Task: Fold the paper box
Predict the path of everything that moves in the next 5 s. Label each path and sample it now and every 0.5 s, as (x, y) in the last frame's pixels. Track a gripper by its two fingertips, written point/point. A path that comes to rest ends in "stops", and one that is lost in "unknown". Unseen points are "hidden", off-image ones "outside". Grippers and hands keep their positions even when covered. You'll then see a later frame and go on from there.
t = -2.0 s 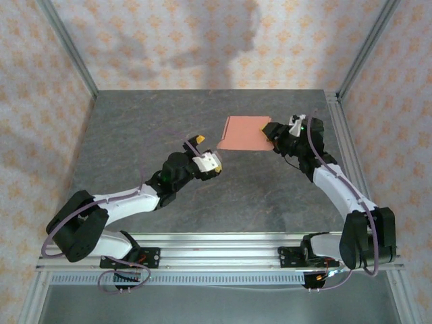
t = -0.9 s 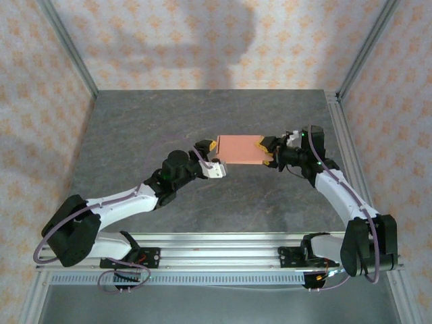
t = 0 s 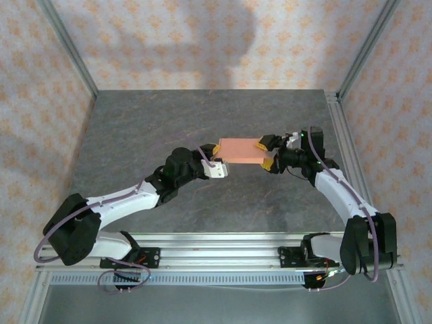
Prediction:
salmon-pink paper box: (242, 151) (239, 163) (235, 172) (229, 175) (229, 175) (229, 175) (230, 175) (232, 174) (234, 173) stops
robot's left gripper: (220, 148)/(222, 158) (215, 156)/(217, 166) (212, 169)/(213, 178) (210, 172)/(211, 179) (210, 172)/(211, 180) (210, 172)/(211, 180) (210, 172)/(211, 180) (212, 172)/(214, 180) (214, 171)/(216, 178) (215, 171)/(218, 178) (214, 169)/(218, 182)
robot's right gripper: (256, 144)/(259, 159) (274, 137)/(280, 153) (274, 138)/(289, 141) (256, 168)/(266, 162) (254, 173)/(259, 169) (254, 168)/(254, 168) (253, 167)/(254, 167) (256, 165)/(256, 165) (257, 164)/(257, 164) stops

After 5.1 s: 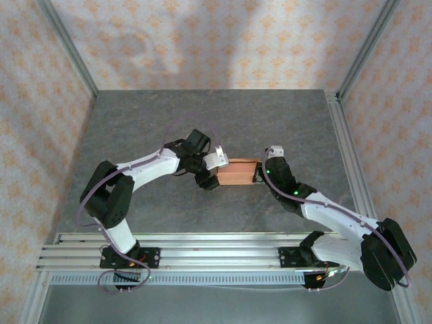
robot's left gripper: (213, 169)/(218, 184) (207, 159)/(220, 178) (202, 152)/(218, 164) (211, 159)/(219, 165) (214, 160)/(219, 165) (214, 162)/(216, 164) (216, 160)/(216, 160) (216, 159)/(217, 159) (218, 159)/(218, 159) stops

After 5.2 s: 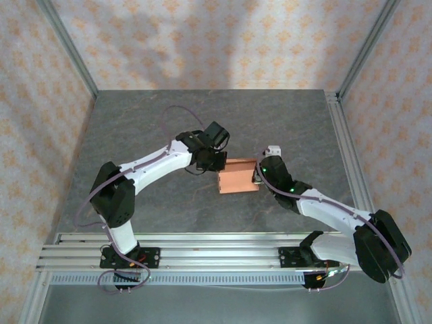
robot's right gripper: (259, 164)/(259, 164) (259, 166)/(260, 166) (259, 162)/(259, 162) (258, 159)/(258, 159) (259, 162)/(259, 162) (259, 163)/(259, 163) (259, 160)/(259, 160) (258, 159)/(258, 159) (254, 159)/(265, 158) (262, 151)/(280, 154) (267, 147)/(279, 155)

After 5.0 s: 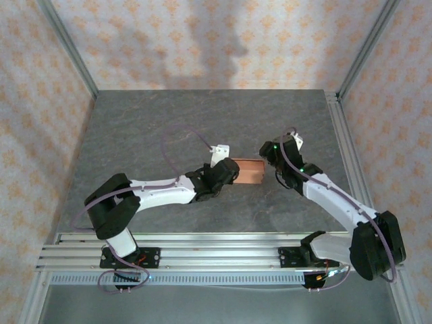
robot's left gripper: (224, 163)/(224, 163) (225, 163)/(225, 163) (220, 164)/(226, 165) (215, 165)/(226, 167) (207, 164)/(228, 168) (207, 163)/(225, 159) (220, 167)/(226, 165) stops
robot's right gripper: (267, 147)/(278, 155) (264, 156)/(270, 161) (263, 155)/(268, 159) (262, 153)/(267, 158) (262, 153)/(267, 158) (262, 154)/(267, 159) (261, 154)/(268, 160) (256, 158)/(267, 164) (262, 162)/(263, 163) (261, 159)/(268, 164) (264, 162)/(266, 163)

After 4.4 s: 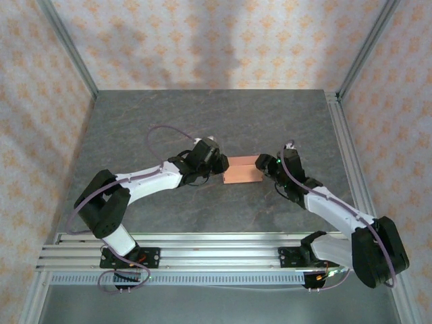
salmon-pink paper box: (243, 169) (243, 170) (243, 170) (243, 169) (242, 169) (242, 169) (242, 169) (242, 167) (242, 162) (242, 155) (241, 157)
robot's left gripper: (220, 165)/(226, 164) (222, 166)/(225, 165) (222, 167)/(226, 166) (221, 167)/(225, 166) (206, 160)/(229, 161) (226, 139)/(243, 156) (236, 159)/(239, 175) (233, 162)/(235, 170) (234, 157)/(234, 166) (235, 147)/(234, 166) (218, 146)/(226, 169)
robot's right gripper: (260, 159)/(269, 165) (264, 162)/(265, 162) (258, 160)/(265, 165) (262, 161)/(264, 162) (259, 154)/(271, 161) (277, 150)/(289, 161) (278, 156)/(290, 167) (277, 156)/(289, 167) (277, 154)/(288, 165) (278, 153)/(289, 166) (277, 148)/(292, 161)

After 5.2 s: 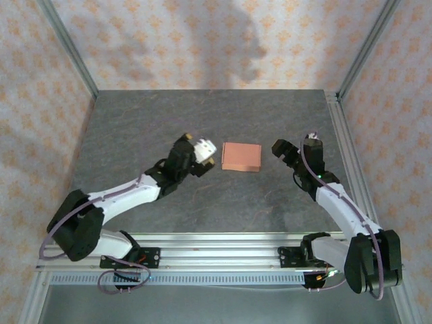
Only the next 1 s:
robot's left gripper: (193, 138)/(210, 158) (131, 148)/(157, 149) (129, 153)/(152, 151)
robot's right gripper: (278, 145)/(295, 156) (295, 146)/(319, 153) (292, 152)/(315, 157)

